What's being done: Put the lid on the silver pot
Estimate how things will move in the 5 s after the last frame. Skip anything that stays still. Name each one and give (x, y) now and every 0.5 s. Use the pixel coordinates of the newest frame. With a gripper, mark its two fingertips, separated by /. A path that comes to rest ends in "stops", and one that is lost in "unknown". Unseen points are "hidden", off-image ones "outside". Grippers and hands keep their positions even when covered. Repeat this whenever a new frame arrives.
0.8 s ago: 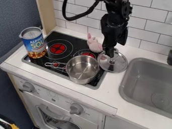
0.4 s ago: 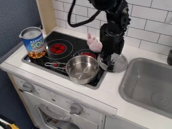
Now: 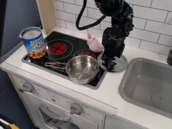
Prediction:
silver pot lid: (113, 61) (113, 60) (114, 59) (115, 58) (118, 54) (117, 48) (95, 45) (87, 53) (85, 59) (83, 63) (81, 67)
black robot gripper: (109, 68)/(119, 57) (113, 66)/(120, 59) (114, 64)/(121, 58) (116, 61)/(123, 57) (121, 59)/(127, 55) (120, 52)/(126, 47) (98, 48)/(104, 43) (90, 57)/(96, 51) (89, 64)/(94, 58) (87, 68)/(93, 61) (84, 71)/(93, 61)

